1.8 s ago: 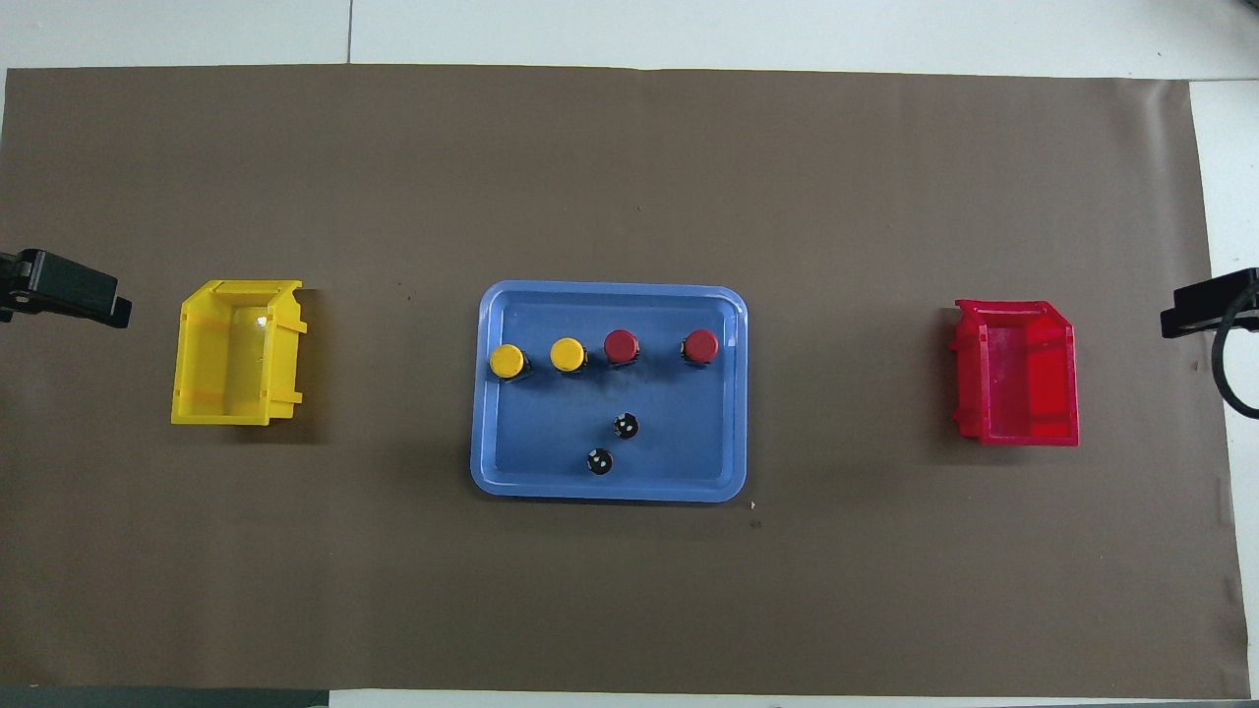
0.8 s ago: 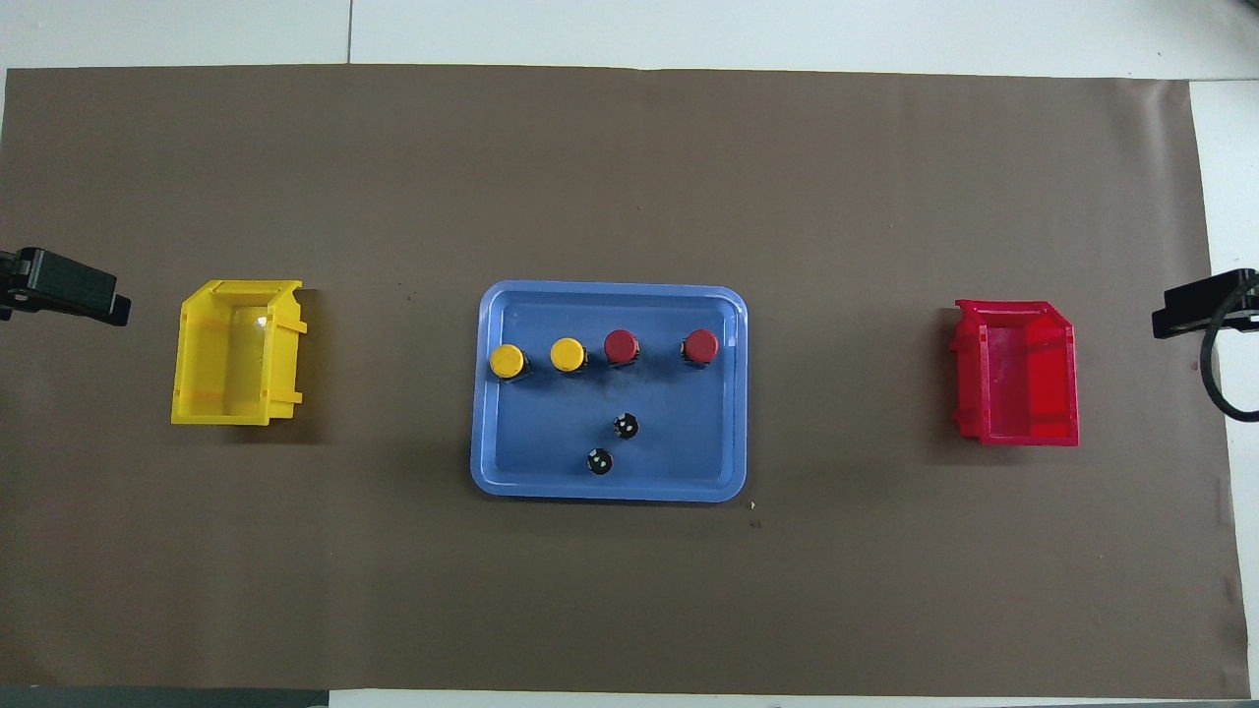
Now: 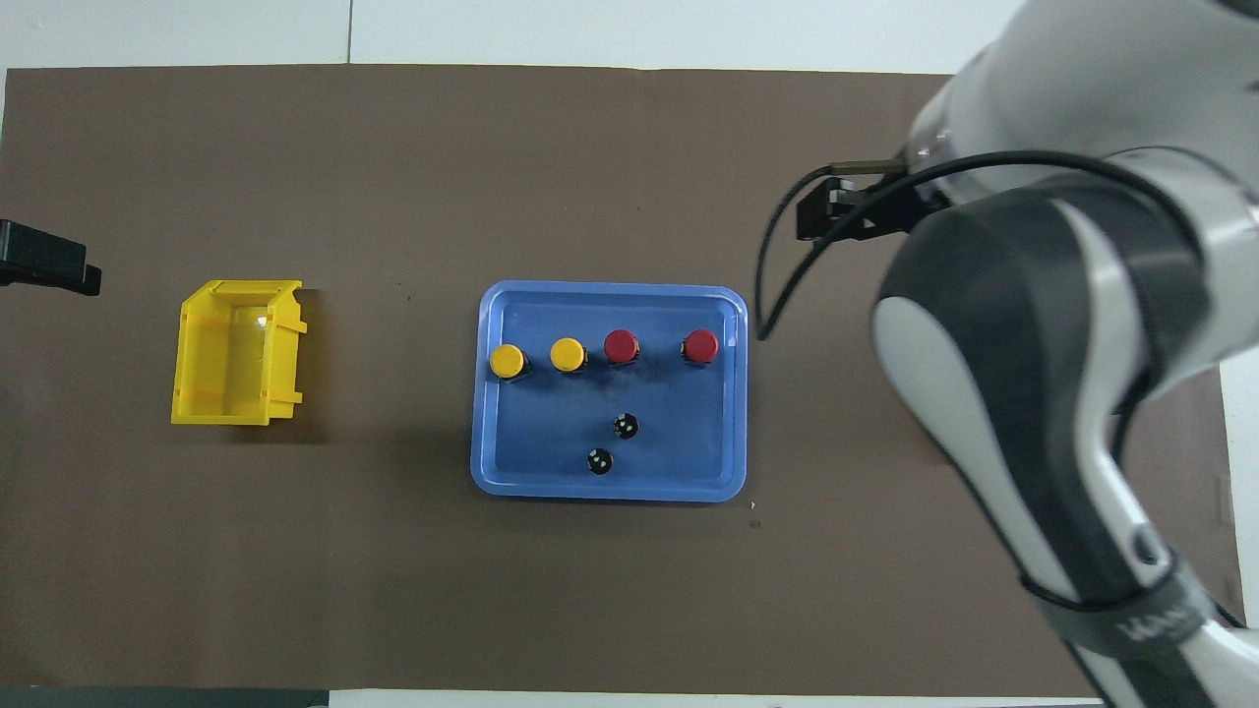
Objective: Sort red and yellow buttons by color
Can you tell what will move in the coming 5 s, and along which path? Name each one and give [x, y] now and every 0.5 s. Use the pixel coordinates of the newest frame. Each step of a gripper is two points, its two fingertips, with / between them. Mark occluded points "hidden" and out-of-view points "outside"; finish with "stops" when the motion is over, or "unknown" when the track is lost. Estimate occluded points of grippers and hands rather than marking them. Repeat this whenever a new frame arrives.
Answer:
red button: [700, 348] [700, 348] [700, 348] hidden hidden hidden hidden hidden [1025, 385] [1020, 395] [1019, 397]
robot's left gripper: [85, 280]/outside [91, 285]/outside [94, 290]/outside [97, 296]/outside [99, 304]/outside [105, 301]/outside [380, 335]/[297, 345] [499, 345]/[436, 359] [527, 351]/[467, 365] [525, 350]/[475, 362] [528, 355]/[483, 366]
robot's right gripper: [928, 239]/[824, 240] [747, 298]/[666, 297] [746, 345]/[675, 346] [736, 345]/[672, 346] [734, 347]/[679, 348] [732, 316]/[699, 317] [969, 294]/[930, 302] [1082, 338]/[1046, 348] [1055, 376]/[1022, 384] [1036, 392]/[1002, 400] [1078, 374]/[1013, 392]

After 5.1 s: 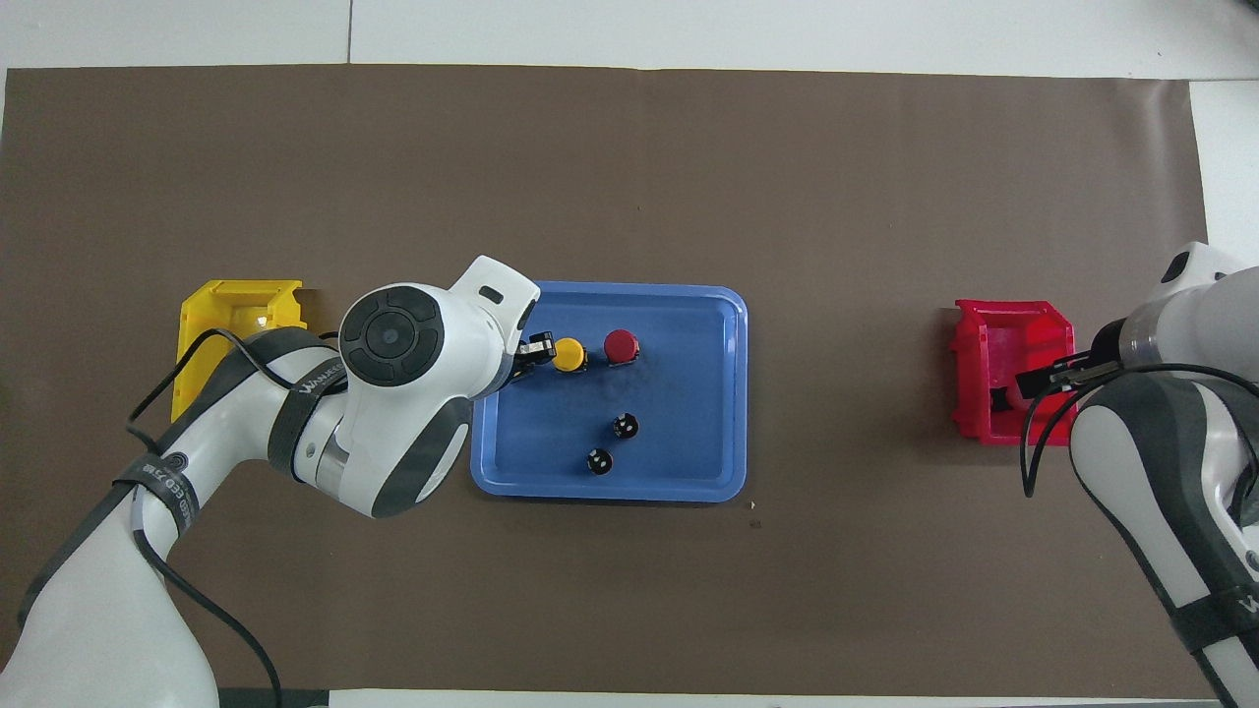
red button: [622, 348] [622, 348] [622, 348] [622, 348] hidden hidden hidden hidden [972, 313] [1019, 326] [1025, 342]
yellow button: hidden [476, 358] [247, 345] [190, 354] [217, 365] [228, 372] [228, 372] [228, 372] hidden [228, 372] [228, 372]
robot's left gripper: [524, 357]/[491, 365] [496, 349]/[464, 358] [252, 336]/[214, 338] [186, 349]/[150, 349] [228, 367]/[195, 366] [238, 370]/[206, 369] [239, 368]/[193, 367] [213, 339]/[136, 339] [481, 336]/[402, 354] [587, 353]/[518, 374] [594, 341]/[532, 361]
robot's right gripper: [1098, 362]/[1029, 381] [991, 296]/[904, 307] [719, 301]/[637, 296] [657, 313]/[592, 308] [663, 332]/[604, 329] [658, 337]/[603, 335] [641, 341]/[608, 339] [725, 297]/[690, 296] [1021, 296]/[985, 304] [1079, 310]/[1047, 322] [1062, 332]/[1031, 342]

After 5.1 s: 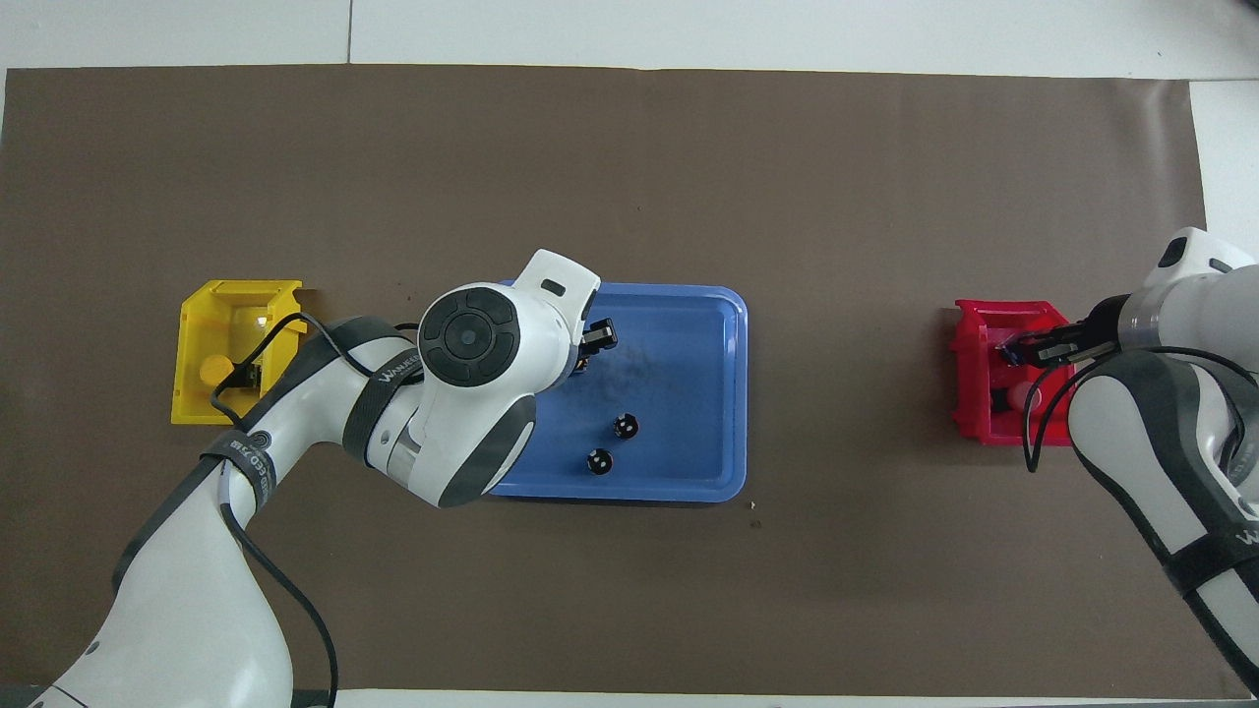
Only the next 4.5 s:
yellow button: [569, 356] [563, 350] [354, 313] [217, 295] [210, 302] [224, 315] stops
robot's left gripper: [590, 342]/[540, 359] [572, 339]/[543, 350] [351, 293]/[316, 299] [198, 276]/[163, 281] [223, 289]/[190, 293] [232, 307]/[202, 312] [247, 307]/[218, 312] [252, 302]/[205, 310] [217, 268]/[137, 277] [137, 289]/[34, 289]
robot's right gripper: [1058, 333]/[1027, 343] [1039, 335]/[1009, 344] [1076, 318]/[1013, 339] [1167, 302]/[1082, 319] outside/[1168, 340] outside/[1211, 341] outside/[1219, 340] outside/[1194, 328] stops

